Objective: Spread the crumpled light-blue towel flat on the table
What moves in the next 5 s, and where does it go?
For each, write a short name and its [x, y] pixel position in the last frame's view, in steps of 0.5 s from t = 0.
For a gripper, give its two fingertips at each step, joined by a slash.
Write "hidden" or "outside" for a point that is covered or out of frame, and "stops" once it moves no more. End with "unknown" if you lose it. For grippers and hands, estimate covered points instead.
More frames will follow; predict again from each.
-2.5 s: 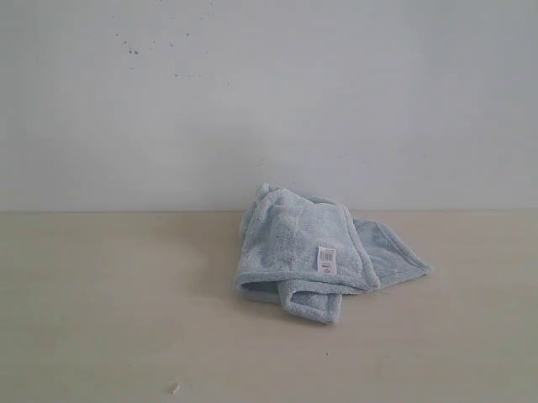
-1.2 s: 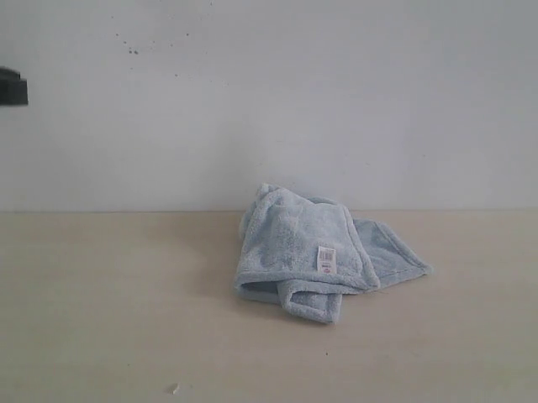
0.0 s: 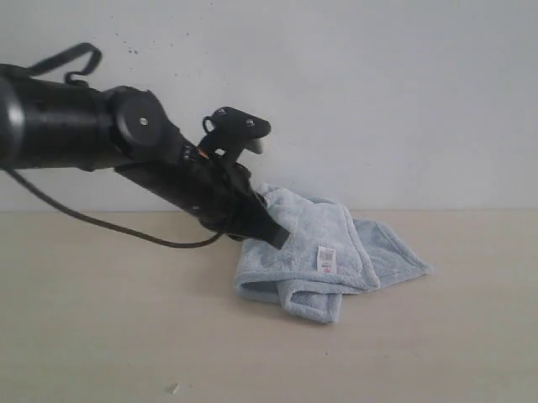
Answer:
light-blue towel: [318, 254] [318, 254] [318, 254] [318, 254] [318, 254] [319, 254] [316, 252] [312, 249] [282, 253] [213, 267] [145, 281]
robot's left gripper: [265, 228]/[274, 234] [332, 231]/[344, 273] [342, 243]/[361, 280] [272, 259]/[273, 262] [248, 258]/[247, 291] [254, 255]/[258, 287] [270, 266]/[273, 283] [271, 203]/[273, 206] [222, 176]/[226, 177] [146, 296]/[150, 296] [39, 108]/[44, 108]
robot's right gripper: outside outside outside outside outside outside outside outside outside outside [472, 302]/[473, 302]

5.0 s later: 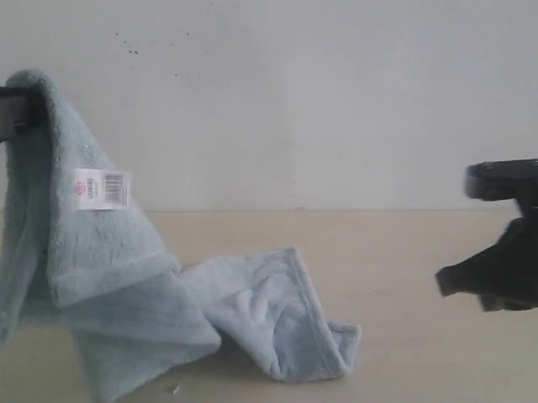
light-blue towel: [145, 281] [150, 308] [155, 335] [152, 339] [245, 356] [272, 371] [270, 379] [271, 380] [271, 380] [271, 380] [259, 376]
robot's left gripper: [39, 108]/[44, 108] outside/[3, 280] [7, 263]/[11, 265] [16, 272]/[20, 273] outside [6, 310]/[10, 312] [16, 309]/[73, 331] [17, 345]/[81, 364] [4, 388]/outside [42, 400]/outside [45, 305]/[49, 305]
robot's right gripper: [472, 302]/[473, 302] [332, 304]/[336, 304] [304, 312]/[329, 310] [296, 325]/[297, 325] outside outside outside [502, 297]/outside [452, 298]/[493, 295] [454, 306]/[497, 303] [455, 307]/[497, 303]

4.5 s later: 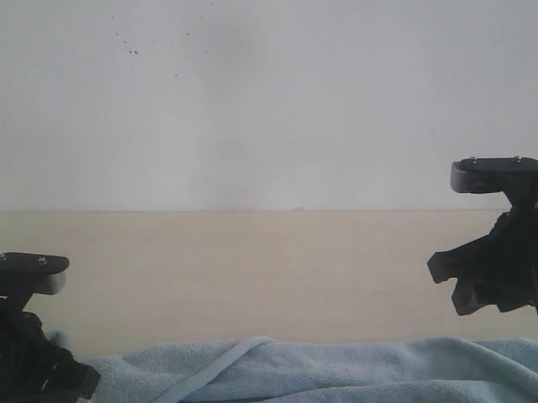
light-blue towel: [271, 380] [259, 376] [282, 395] [370, 396] [370, 396] [370, 396] [370, 396] [370, 396] [372, 395] [335, 384] [308, 334]
robot's left gripper: [42, 400]/outside [45, 305]/[49, 305] outside outside outside outside outside outside outside outside outside
robot's right gripper: [454, 306]/[497, 303] [455, 307]/[497, 303] [509, 373]/outside outside [501, 350]/[536, 368] [512, 342]/outside [497, 341]/[531, 357] [515, 350]/outside [517, 358]/[530, 363] [502, 306]/[504, 307] outside

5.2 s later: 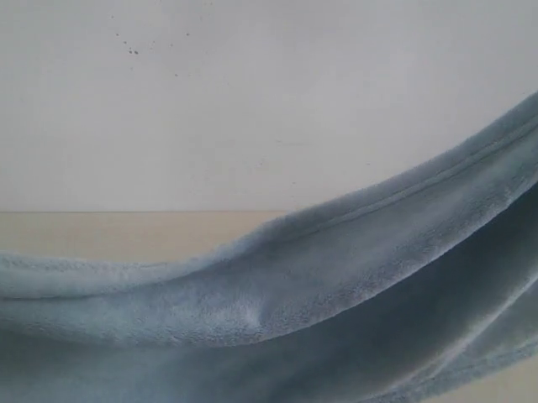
light-blue towel: [298, 311] [298, 348] [297, 344] [300, 337] [298, 341] [298, 342] [297, 344] [295, 346] stops
robot's left gripper: outside outside [77, 252]/[80, 254] [80, 242]/[107, 259] [74, 228]/[85, 230] [88, 390]/[91, 393] outside outside [79, 348]/[82, 350] [74, 361]/[76, 363] [92, 315]/[94, 316]
robot's right gripper: outside outside outside outside outside outside [452, 395]/[453, 395] [449, 390]/[451, 390] [432, 379]/[433, 379] [429, 378]/[430, 379] [405, 375]/[406, 375]

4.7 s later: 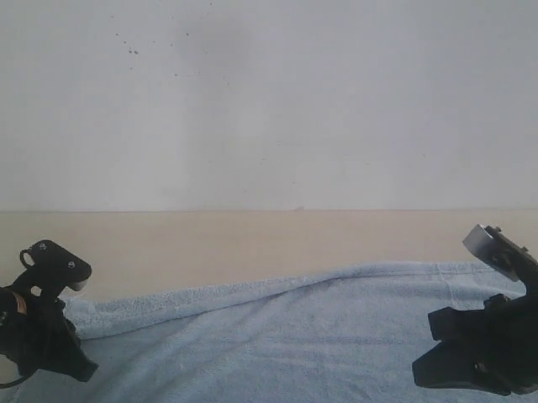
robot's left gripper: [71, 347]/[74, 349] [104, 284]/[107, 286] [78, 313]/[81, 313] [44, 333]/[49, 333] [32, 332]/[71, 340] [68, 323]/[72, 324] [86, 272]/[89, 272] [41, 282]/[83, 279] [38, 283]/[85, 279] [49, 198]/[53, 198] outside
robot's right gripper: [413, 374]/[414, 375] [403, 376]/[404, 377] [402, 375]/[403, 375] [395, 371]/[396, 371] [391, 371]/[392, 371] [391, 371]/[391, 371] [389, 368]/[390, 368] [390, 368]/[391, 369] [443, 378]/[444, 378] outside outside

